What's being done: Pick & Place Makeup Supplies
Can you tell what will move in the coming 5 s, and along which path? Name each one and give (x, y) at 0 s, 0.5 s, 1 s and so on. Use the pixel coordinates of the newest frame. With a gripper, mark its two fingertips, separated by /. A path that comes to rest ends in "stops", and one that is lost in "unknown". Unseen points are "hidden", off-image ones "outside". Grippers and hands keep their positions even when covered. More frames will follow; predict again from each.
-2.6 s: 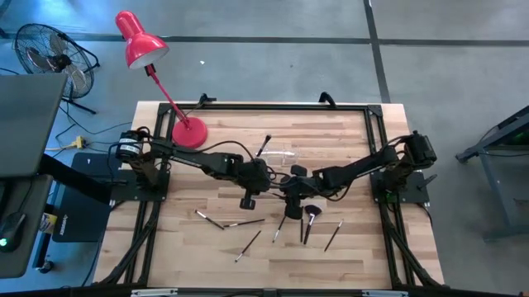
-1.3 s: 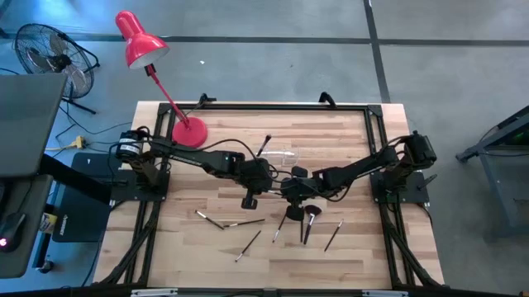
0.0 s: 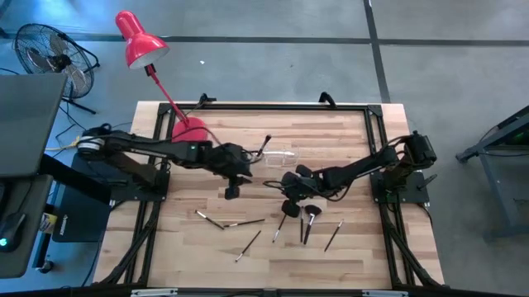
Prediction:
thin black makeup brush: (281, 189) (272, 170) (275, 139) (289, 137) (288, 140) (287, 147) stops
robot's left gripper: (251, 177)/(251, 183) (230, 175)/(230, 181) (225, 164)/(226, 168) (224, 154)/(226, 159) (224, 152)/(226, 157) (224, 154)/(226, 158) (224, 154)/(226, 158) (225, 158)/(227, 163) (226, 176)/(227, 181) (232, 200)/(233, 206) (228, 226)/(229, 232)
robot's right gripper: (282, 194)/(282, 193) (268, 176)/(269, 175) (275, 141)/(275, 141) (289, 140)/(289, 139) (284, 143)/(284, 142) (285, 143)/(286, 141) (286, 135)/(287, 134) (297, 141)/(297, 141) (297, 166)/(297, 166) (295, 188)/(295, 188) (291, 211)/(291, 211)

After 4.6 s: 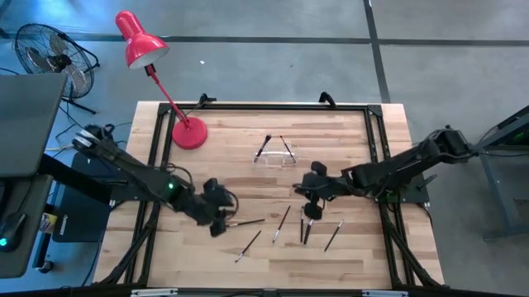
slim black brush with silver ferrule: (244, 223) (244, 223) (244, 223) (244, 223) (244, 223) (243, 221) (246, 220) (249, 219) (251, 218) (253, 218) (261, 204)
robot's left gripper: (234, 207)/(235, 213) (226, 226)/(227, 231) (225, 226)/(226, 232) (226, 223)/(227, 228) (226, 223)/(227, 228) (226, 226)/(226, 226) (229, 226)/(229, 226) (238, 221)/(238, 221) (238, 222)/(238, 222) (241, 219)/(241, 222) (230, 200)/(232, 205)
robot's right gripper: (295, 193)/(295, 193) (293, 214)/(293, 214) (293, 215)/(293, 215) (292, 216)/(292, 215) (287, 219)/(286, 213) (269, 224)/(269, 217) (263, 225)/(260, 215) (264, 222)/(262, 215) (263, 219)/(263, 218) (266, 220)/(266, 219) (282, 209)/(282, 209)

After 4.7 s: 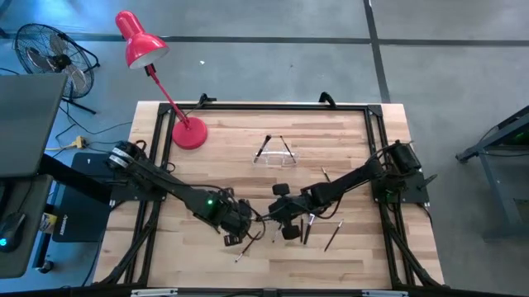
slim black brush with silver ferrule: (253, 218) (267, 195) (281, 171) (283, 158) stops
robot's left gripper: (238, 214)/(239, 219) (227, 201)/(229, 205) (252, 195)/(253, 200) (279, 168)/(278, 173) (279, 159)/(278, 163) (279, 155)/(279, 159) stops
robot's right gripper: (271, 216)/(271, 215) (291, 204)/(291, 204) (293, 179)/(293, 179) (290, 170)/(290, 169) stops

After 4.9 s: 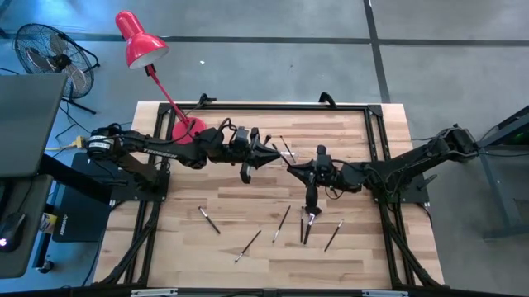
slim black brush with silver ferrule: (282, 157) (282, 157) (282, 157) (282, 157) (282, 157) (282, 157) (282, 159) (280, 159) (275, 145) stops
robot's left gripper: (281, 155)/(280, 156) (281, 154)/(280, 157) (281, 150)/(281, 155) (282, 147)/(282, 152) (283, 150)/(283, 154) (283, 151)/(283, 153) (283, 153)/(283, 154) (282, 162)/(282, 162) (276, 135)/(276, 136) (277, 136)/(277, 136) (276, 138)/(277, 141)
robot's right gripper: (288, 169)/(288, 168) (288, 168)/(288, 168) (288, 168)/(288, 168) (288, 168)/(288, 167) (288, 168)/(288, 167) (288, 168)/(288, 167) (288, 169)/(289, 167) (289, 171)/(293, 164) (303, 170)/(307, 164) (306, 161)/(309, 156) (303, 158)/(306, 154)

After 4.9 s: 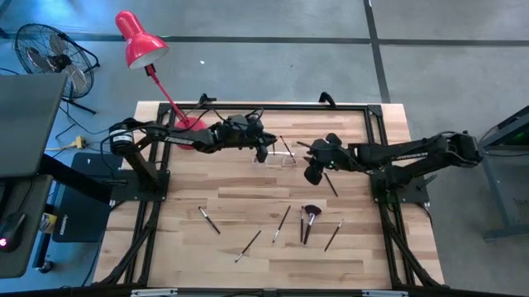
slim black brush with silver ferrule: (274, 144) (272, 152) (269, 157) stops
black fan brush: (311, 222) (311, 222) (311, 222) (311, 222) (311, 222) (311, 222) (311, 222) (311, 222) (312, 222) (313, 222) (314, 204)
robot's left gripper: (276, 137)/(278, 140) (276, 137)/(277, 140) (285, 136)/(286, 140) (276, 168)/(276, 168) (252, 183)/(252, 183) (244, 189)/(244, 189) (241, 192)/(241, 192) (241, 193)/(241, 193) (241, 194)/(241, 194) (241, 194)/(241, 194) (247, 191)/(247, 191)
robot's right gripper: (304, 158)/(306, 154) (303, 158)/(305, 153) (303, 157)/(305, 153) (301, 157)/(304, 153) (297, 158)/(297, 157) (300, 184)/(300, 184) (320, 215)/(322, 214) (310, 224)/(317, 224) (310, 219)/(317, 219) (312, 217)/(314, 217) (316, 204)/(318, 203)

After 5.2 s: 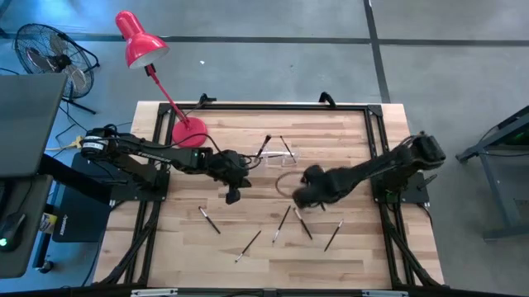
black fan brush: (315, 192) (308, 143) (301, 139) (293, 140) (287, 142) (288, 141) (286, 145) stops
robot's left gripper: (251, 186)/(251, 186) (259, 174)/(259, 174) (260, 173)/(260, 173) (260, 172)/(260, 172) (260, 173)/(260, 173) (260, 173)/(260, 173) (260, 172)/(260, 172) (260, 172)/(260, 172) (260, 174)/(260, 174) (256, 185)/(256, 185) (244, 209)/(244, 209)
robot's right gripper: (313, 187)/(316, 186) (310, 144)/(311, 143) (301, 140)/(301, 138) (290, 142)/(290, 140) (287, 144)/(288, 141) (287, 143)/(289, 140) (288, 144)/(289, 141) (288, 143)/(289, 140) (289, 143)/(290, 140) (288, 158)/(288, 156) (285, 179)/(285, 179)

